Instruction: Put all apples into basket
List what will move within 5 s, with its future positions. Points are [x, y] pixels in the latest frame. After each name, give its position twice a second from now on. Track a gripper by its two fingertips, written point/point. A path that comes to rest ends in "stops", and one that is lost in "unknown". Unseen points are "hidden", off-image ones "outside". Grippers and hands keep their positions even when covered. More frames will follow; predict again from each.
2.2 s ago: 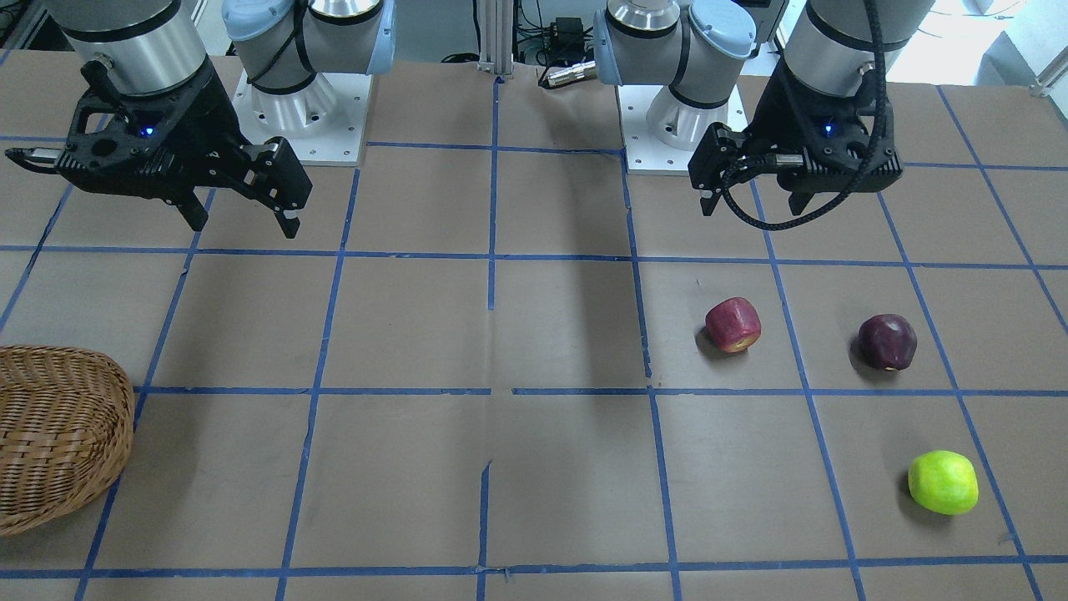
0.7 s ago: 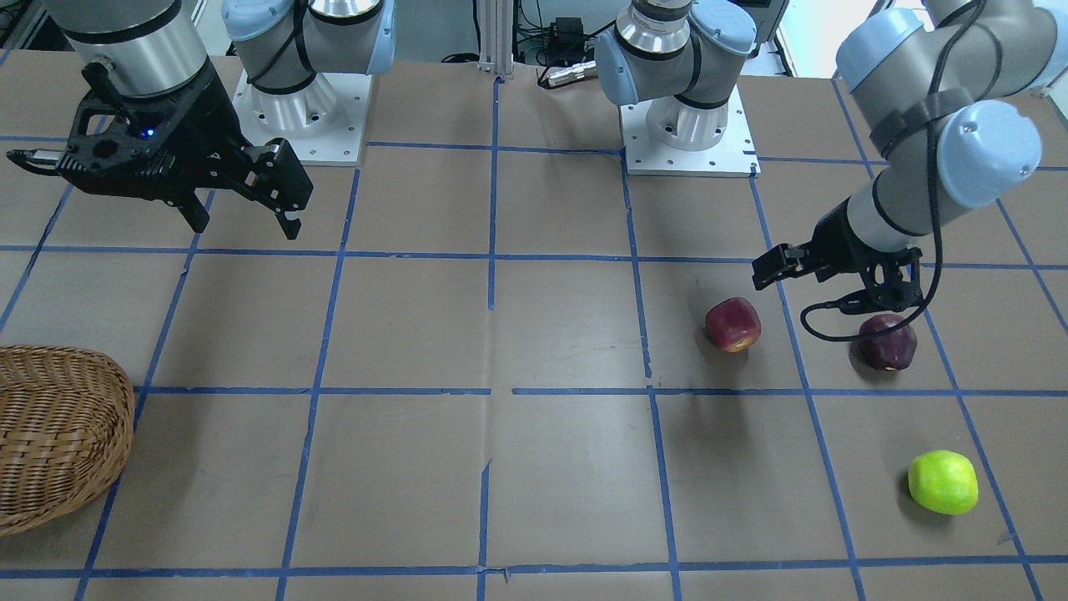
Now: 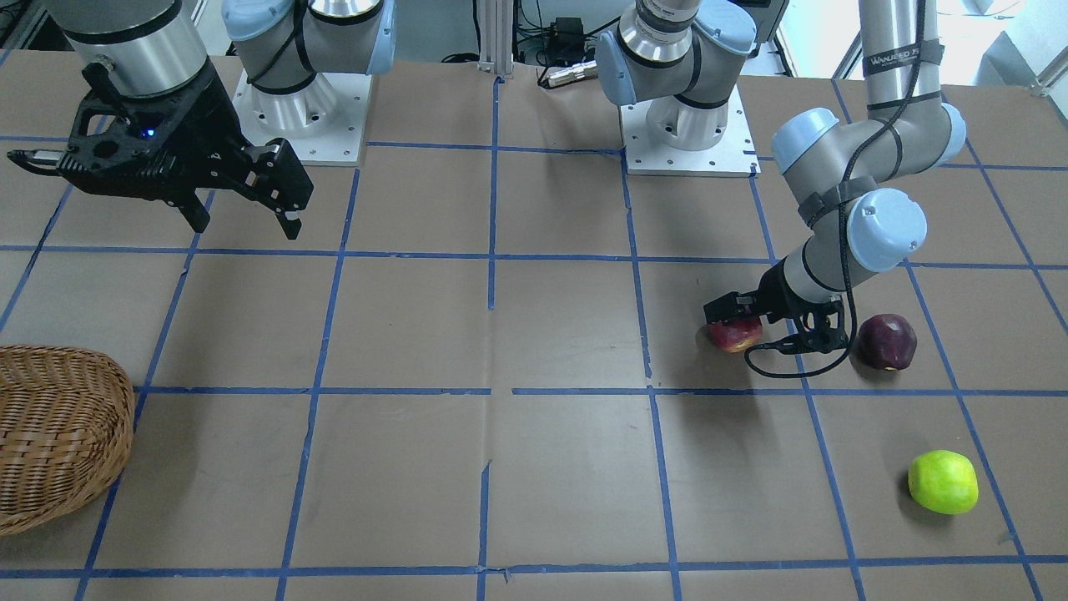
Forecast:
red apple: [733, 324] [729, 327] [709, 331] [687, 335] [611, 338] [483, 340] [463, 345] [465, 345] [473, 340] stops
robot's left gripper: [763, 320]/[714, 325] [751, 325]/[703, 328] [741, 328]/[695, 329] [737, 328]/[697, 330] [619, 336]/[574, 339] [493, 337]/[445, 337] [478, 340]/[421, 340] [578, 366]/[518, 366] [818, 339]/[757, 347] [939, 317]/[884, 324] [929, 327]/[878, 332]
robot's right gripper: [293, 234]/[210, 228] [294, 234]/[210, 228] [293, 233]/[210, 227] [293, 233]/[210, 227] [293, 234]/[209, 228] [292, 234]/[208, 228] [290, 234]/[206, 228] [291, 236]/[207, 230] [393, 274]/[315, 269] [480, 322]/[412, 323] [500, 332]/[440, 340]

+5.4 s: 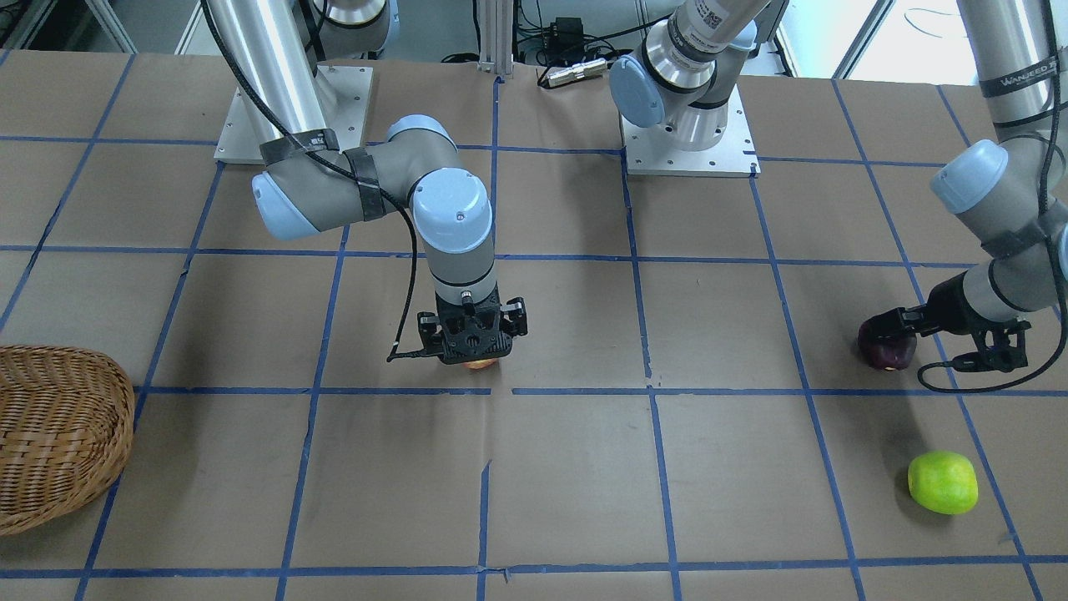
red apple: [476, 339] [341, 357] [207, 375] hidden hidden hidden hidden hidden hidden hidden hidden
dark purple apple: [886, 342] [860, 350] [834, 359] [712, 369] [552, 369] [476, 362] [473, 362] [464, 364] [446, 368] stops
robot's left gripper: [914, 333]/[865, 338] [904, 338]/[858, 342] [893, 342]/[849, 344] [749, 362]/[702, 362] [562, 351]/[510, 357] [482, 352]/[431, 355] [523, 368]/[462, 370] [688, 361]/[623, 366] [932, 384]/[864, 382] [994, 448]/[922, 441] [983, 478]/[913, 468]
robot's right gripper: [505, 344]/[450, 352] [488, 345]/[438, 351] [306, 377]/[245, 373] [79, 393]/[14, 396] outside outside outside [68, 382]/outside [275, 358]/[210, 352] [425, 356]/[363, 343] [471, 370]/[411, 360]

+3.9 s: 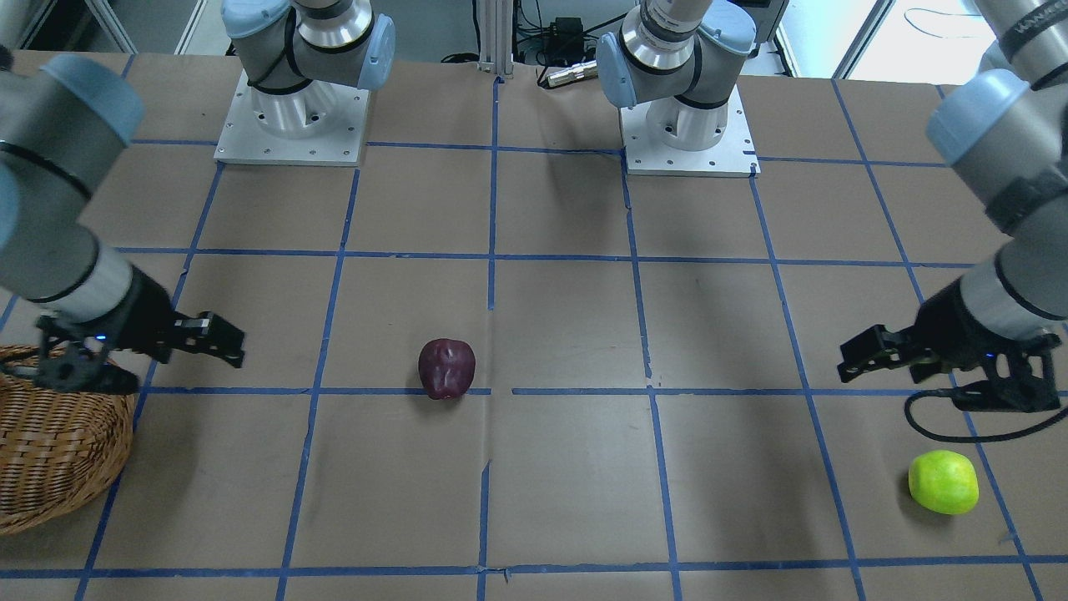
dark purple apple: [446, 367] [449, 369] [452, 371] [454, 371] [454, 369] [454, 367] [247, 388] [69, 408] [34, 417] [3, 424] [5, 424]
green apple: [943, 482] [943, 482] [943, 482] [944, 482] [946, 482] [948, 482] [777, 471] [618, 453] [546, 424] [484, 399] [483, 401]
robot's left gripper: [897, 376]/[832, 376] [995, 437]/[922, 430] [987, 475]/[916, 465] [966, 484]/[899, 474] [966, 487]/[906, 478] [960, 479]/[904, 470] [829, 461]/[777, 453] [604, 443]/[550, 440] [519, 408]/[468, 407] [523, 391]/[462, 390] [583, 387]/[515, 388]
robot's right gripper: [233, 360]/[167, 356] [403, 354]/[341, 341] [468, 367]/[408, 356] [477, 373]/[419, 367] [491, 362]/[435, 361] [484, 356]/[432, 354] [310, 377]/[247, 376] [85, 394]/[15, 403] [11, 411]/outside [8, 412]/outside [84, 399]/[10, 410]

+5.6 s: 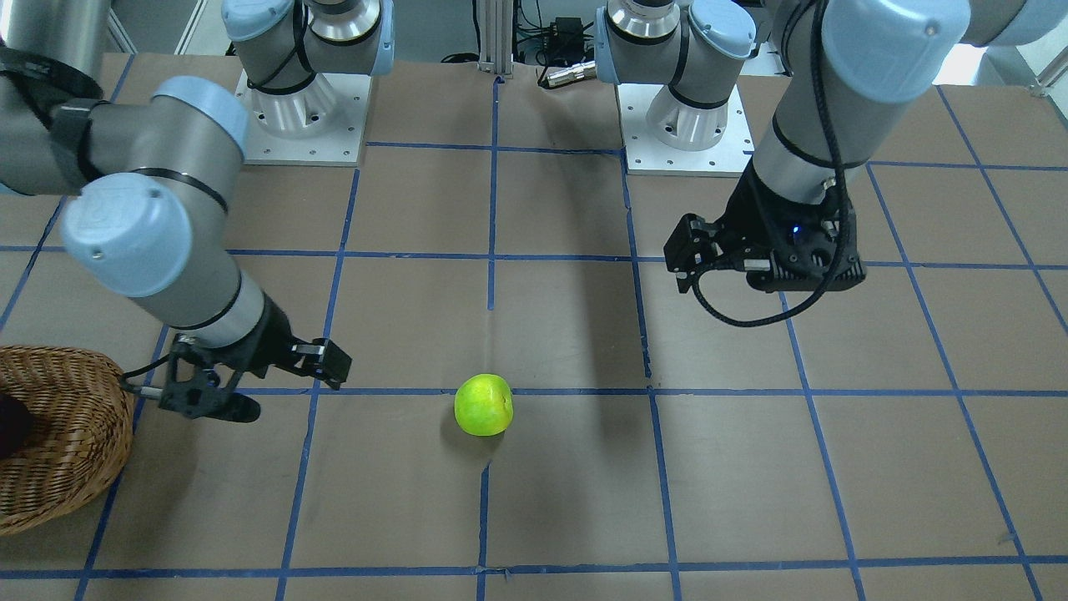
green apple: [482, 404] [484, 406] [486, 407] [487, 409] [483, 409] [414, 411] [259, 415] [104, 420] [20, 431] [16, 448] [15, 451]
robot's left gripper: [760, 289]/[682, 289] [774, 241]/[695, 243] [780, 224]/[701, 230] [786, 213]/[707, 219] stops
robot's right gripper: [336, 380]/[269, 370] [475, 384]/[411, 379] [526, 392]/[465, 395] [512, 401]/[451, 406] [508, 403]/[448, 409] [501, 401]/[453, 406] [377, 409]/[322, 411] [124, 414]/[62, 419] [49, 416]/outside [48, 405]/outside [89, 324]/[5, 328]

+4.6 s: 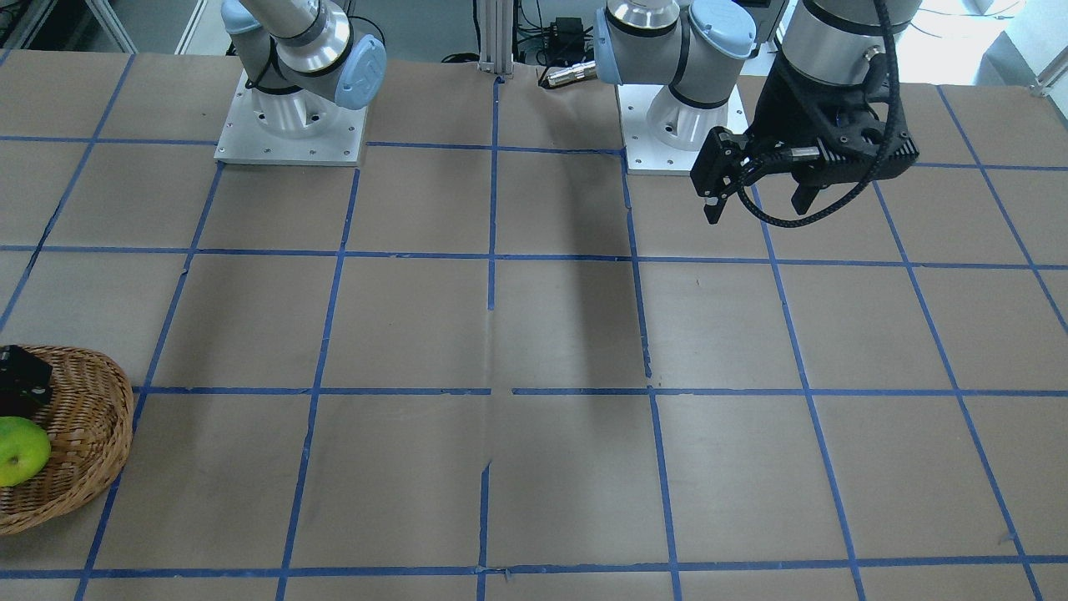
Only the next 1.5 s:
robot's right gripper: [48, 398]/outside [104, 307]/[20, 308] [233, 217]/[151, 209] [274, 208]/[191, 200]

